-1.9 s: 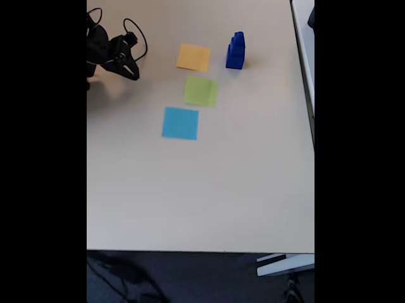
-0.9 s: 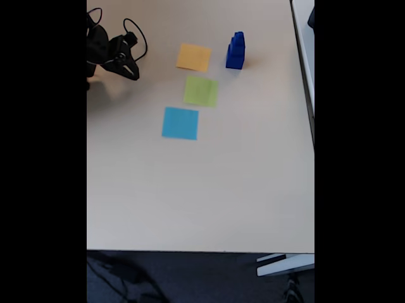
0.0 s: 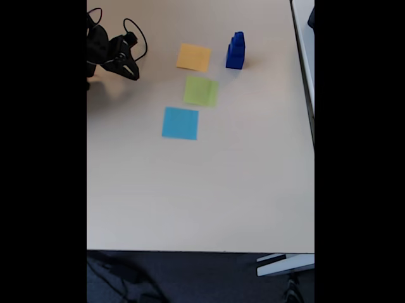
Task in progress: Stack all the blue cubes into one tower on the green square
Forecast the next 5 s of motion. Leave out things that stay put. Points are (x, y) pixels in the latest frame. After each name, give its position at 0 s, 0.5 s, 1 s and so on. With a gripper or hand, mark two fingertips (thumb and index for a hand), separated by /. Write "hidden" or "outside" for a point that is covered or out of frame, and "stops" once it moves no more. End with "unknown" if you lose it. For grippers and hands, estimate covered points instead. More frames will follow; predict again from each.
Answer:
large blue cube: (235, 57) (235, 57) (235, 57) (235, 57) (235, 57) (234, 57) (224, 56) (209, 55) (195, 53) stops
medium blue cube: (237, 46) (237, 46) (237, 46) (237, 46) (237, 46) (235, 46) (225, 45) (211, 43) (197, 41) stops
small blue cube: (239, 37) (239, 37) (239, 37) (239, 37) (239, 37) (237, 37) (226, 36) (212, 34) (197, 32) stops
human hand: outside outside outside outside (239, 42)/(239, 66) (237, 44)/(235, 66) (229, 44)/(228, 64) (217, 42)/(220, 62) (205, 40)/(212, 60) outside outside

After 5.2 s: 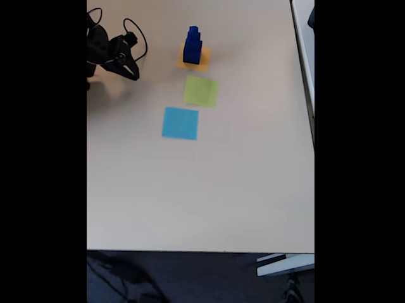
gripper: (137, 79)/(137, 79) (137, 79)/(137, 79) (137, 79)/(137, 79) (137, 79)/(137, 79) (137, 79)/(137, 79) (142, 78)/(142, 78) (156, 63)/(156, 63) (154, 44)/(154, 44) (150, 40)/(150, 40) (161, 33)/(161, 33) (172, 20)/(173, 21)

